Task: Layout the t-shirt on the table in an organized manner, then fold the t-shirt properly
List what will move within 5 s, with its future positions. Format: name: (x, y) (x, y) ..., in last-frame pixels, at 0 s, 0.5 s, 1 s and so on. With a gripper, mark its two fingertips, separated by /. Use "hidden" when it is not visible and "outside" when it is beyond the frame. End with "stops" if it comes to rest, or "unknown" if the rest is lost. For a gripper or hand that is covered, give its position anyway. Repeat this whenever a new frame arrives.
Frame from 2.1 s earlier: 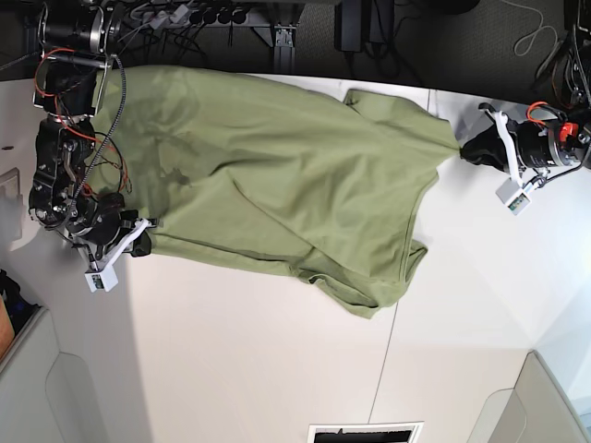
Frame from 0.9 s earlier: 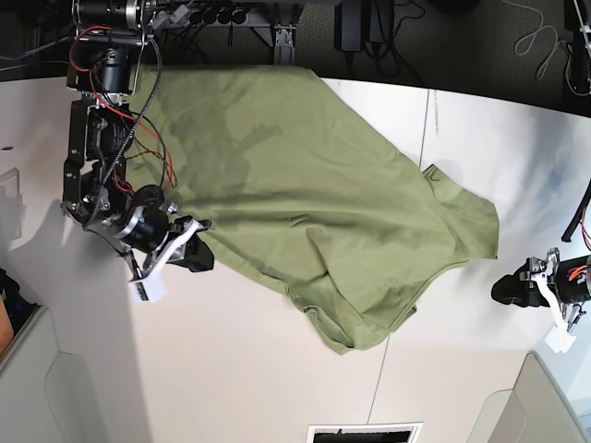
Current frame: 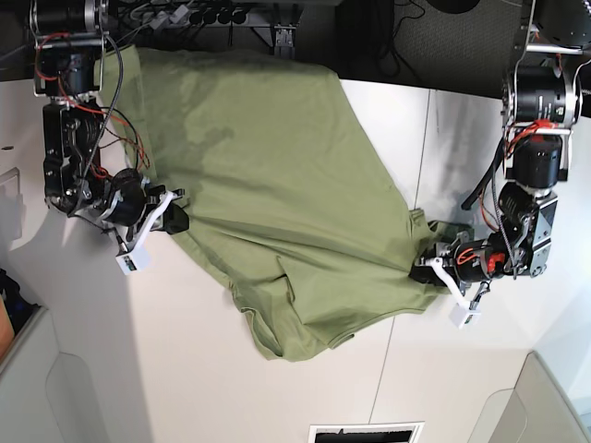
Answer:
olive green t-shirt: (272, 196) (293, 197) (300, 198) (300, 202) (303, 204) (307, 199) (303, 196) (301, 197) (292, 210) (281, 206) (276, 207)
robot's left gripper: (416, 270)/(411, 269) (384, 325)/(377, 324) (391, 224)/(385, 220) (387, 173)/(381, 168) (383, 253)/(376, 250) (361, 303)/(354, 301) (398, 237)/(394, 234) (415, 160)/(410, 157) (409, 239)/(402, 235) (400, 264)/(393, 259) (436, 216)/(430, 210)
robot's right gripper: (185, 227)/(185, 227) (198, 209)/(198, 209) (242, 295)/(242, 295) (230, 278)/(229, 278) (188, 228)/(188, 229) (183, 197)/(183, 197) (193, 272)/(193, 272) (185, 259)/(184, 259) (152, 211)/(152, 211) (134, 200)/(134, 201) (143, 173)/(143, 173)

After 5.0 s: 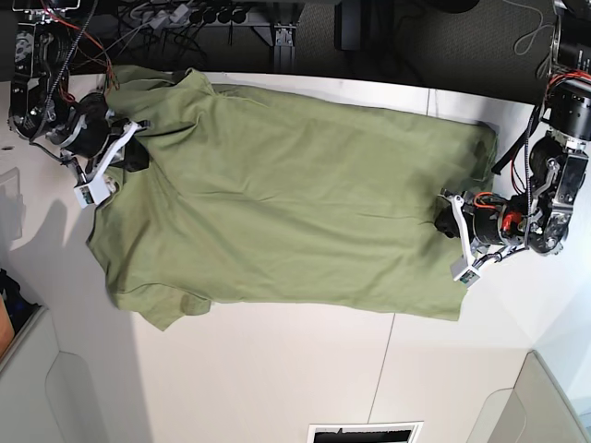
olive green t-shirt: (276, 206) (273, 229) (269, 258) (284, 247) (284, 247) (284, 247) (284, 247) (287, 240) (295, 228) stops
robot's left gripper: (437, 218)/(430, 213) (431, 231)/(424, 226) (430, 263)/(423, 259) (459, 259)/(449, 252) (489, 213)/(476, 195) (491, 206)/(477, 189) (475, 190)/(472, 186) (464, 144)/(462, 141) (487, 101)/(484, 94) (483, 102)/(480, 96) (481, 103)/(478, 96)
robot's right gripper: (143, 174)/(143, 174) (127, 203)/(127, 203) (102, 252)/(101, 252) (77, 250)/(77, 250) (81, 180)/(80, 181) (85, 180)/(85, 180) (85, 180)/(85, 180) (83, 180)/(83, 180) (80, 176)/(59, 177) (98, 150)/(79, 148) (127, 149)/(124, 148)

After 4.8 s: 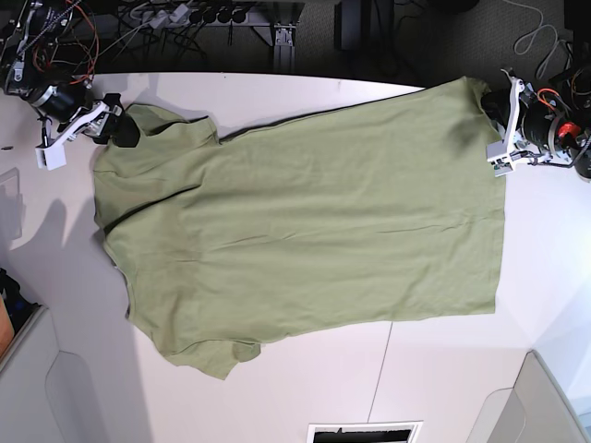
olive green t-shirt: (297, 224) (291, 221) (264, 206) (264, 206) (264, 206) (264, 206) (264, 206) (270, 208) (277, 211) (280, 222) (283, 235)
robot's left gripper: (482, 102)/(479, 96) (483, 107)/(481, 104) (478, 110)/(476, 107) (469, 54)/(458, 33) (487, 79)/(470, 69) (459, 85)/(442, 82) (453, 89)/(436, 86) (441, 84)/(440, 84) (472, 85)/(471, 85) (477, 149)/(475, 149) (488, 172)/(474, 166)
robot's right gripper: (129, 150)/(111, 146) (102, 149)/(101, 149) (80, 150)/(80, 150) (80, 152)/(80, 152) (80, 152)/(79, 152) (79, 153)/(79, 153) (79, 153)/(79, 153) (79, 154)/(79, 154) (61, 170)/(61, 170) (82, 235)/(82, 235) (104, 240)/(89, 239)

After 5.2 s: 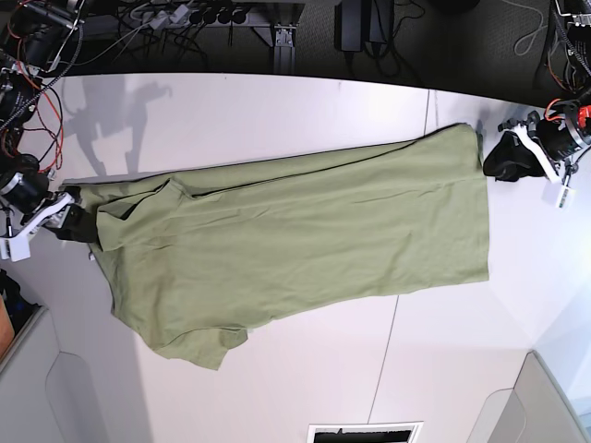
olive green t-shirt: (284, 240) (284, 240) (283, 230) (260, 206) (259, 204) (259, 204) (259, 204) (259, 204) (259, 204) (257, 201) (247, 179)
robot's left gripper: (495, 179)/(480, 172) (484, 198)/(469, 191) (460, 172)/(446, 165) (455, 181)/(440, 170) (497, 206)/(474, 191) (490, 238)/(469, 231) (498, 266)/(479, 270) (469, 263)/(449, 264) (458, 256)/(449, 256) (453, 250)/(452, 250) (468, 210)/(467, 210)
robot's right gripper: (89, 244)/(75, 241) (109, 238)/(109, 238) (120, 200)/(120, 200) (69, 184)/(69, 184) (45, 208)/(34, 205) (53, 285)/(32, 276) (78, 277)/(58, 266) (105, 287)/(85, 276) (108, 292)/(90, 284) (98, 292)/(96, 291) (64, 267)/(63, 267)

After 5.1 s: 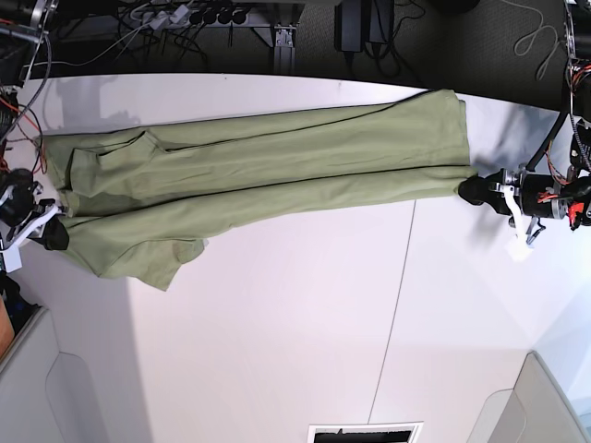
olive green t-shirt: (245, 173) (246, 166) (246, 166) (248, 164) (253, 159) (265, 154) stops
robot's left gripper: (462, 193)/(461, 192) (457, 173)/(456, 173) (457, 173)/(456, 173) (457, 173)/(456, 173) (457, 173)/(456, 173) (460, 174)/(452, 170) (508, 172)/(497, 171) (486, 137)/(479, 140) (458, 142)/(448, 146) (449, 142)/(431, 143) (439, 163)/(437, 163)
robot's right gripper: (60, 255)/(59, 255) (58, 252)/(37, 250) (107, 284)/(83, 282) (144, 269)/(143, 269) (95, 238)/(95, 238) (99, 188)/(79, 189) (108, 197)/(88, 198) (111, 194)/(90, 195) (104, 195)/(83, 196) (96, 200)/(75, 202) (96, 201)/(76, 203)

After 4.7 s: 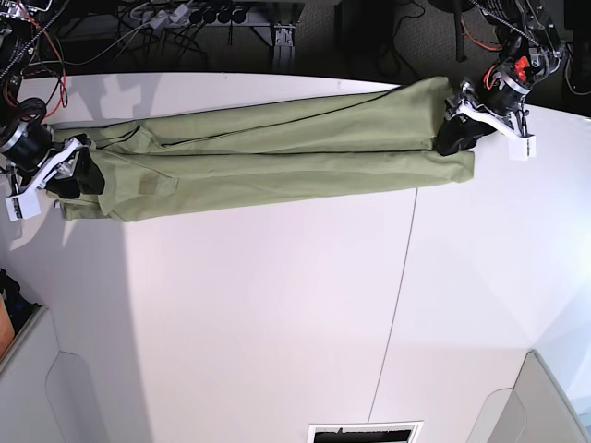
olive green t-shirt: (265, 154) (265, 158) (282, 173) (256, 170) (231, 168) (226, 167) (215, 173) (202, 181) (215, 184) (227, 186) (235, 187)
robot's left gripper: (452, 151)/(434, 153) (442, 163)/(440, 163) (456, 220)/(453, 219) (282, 213)/(280, 211) (260, 205)/(235, 185) (265, 210)/(240, 190) (345, 225)/(319, 209) (386, 195)/(361, 181) (293, 171)/(269, 153) (291, 169)/(267, 152) (299, 170)/(275, 154)
robot's right gripper: (96, 201)/(76, 202) (96, 201)/(76, 203) (96, 200)/(76, 202) (95, 200)/(75, 202) (72, 227)/(41, 229) (90, 180)/(66, 176) (119, 177)/(114, 177) (67, 222)/(64, 222) (131, 251)/(129, 251) (245, 204)/(242, 205) (282, 209)/(253, 228)

